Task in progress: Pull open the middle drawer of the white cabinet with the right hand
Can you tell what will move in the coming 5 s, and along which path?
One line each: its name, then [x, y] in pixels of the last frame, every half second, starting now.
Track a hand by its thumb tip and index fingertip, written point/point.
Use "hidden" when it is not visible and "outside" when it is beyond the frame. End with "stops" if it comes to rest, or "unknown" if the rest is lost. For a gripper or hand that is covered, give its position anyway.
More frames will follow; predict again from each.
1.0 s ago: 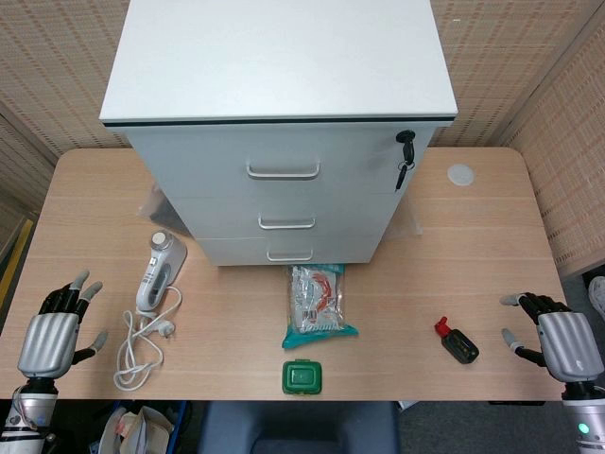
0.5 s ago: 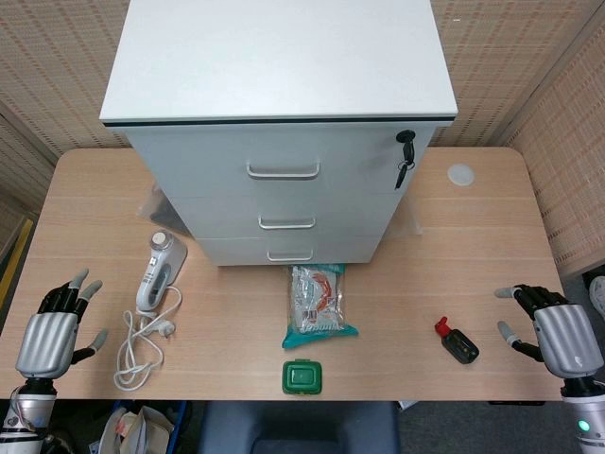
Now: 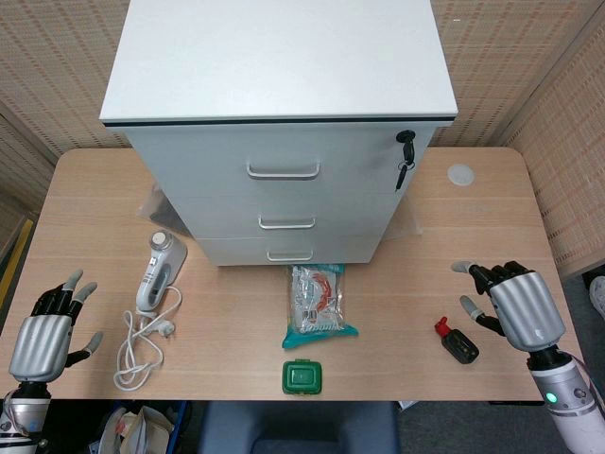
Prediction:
white middle drawer: [285, 217] [285, 217] [285, 217] [285, 217] [285, 217] [285, 223] [285, 230] [285, 237] [285, 244] [285, 252] [285, 257]
right hand: [462, 297]/[452, 268] [395, 279]/[373, 240] [356, 269]/[323, 225] [339, 267]/[305, 223] [328, 260]/[301, 222] [326, 271]/[299, 236] [326, 287]/[299, 253] [327, 304]/[298, 270] [327, 318]/[297, 284] [326, 334]/[294, 302] [329, 345]/[289, 312]

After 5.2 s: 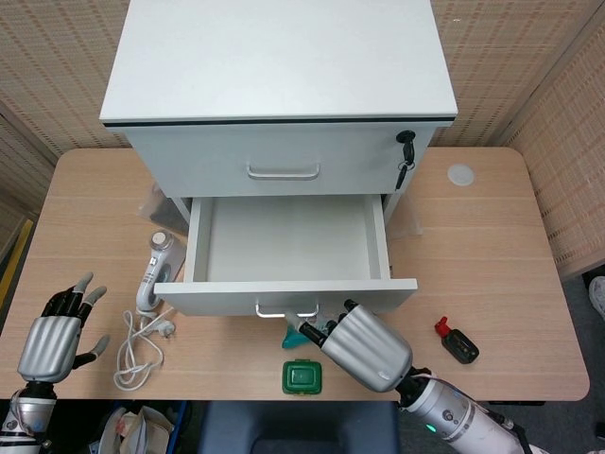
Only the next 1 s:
right hand: [331, 348]/[286, 313] [403, 334]/[373, 309] [493, 323]/[479, 295]

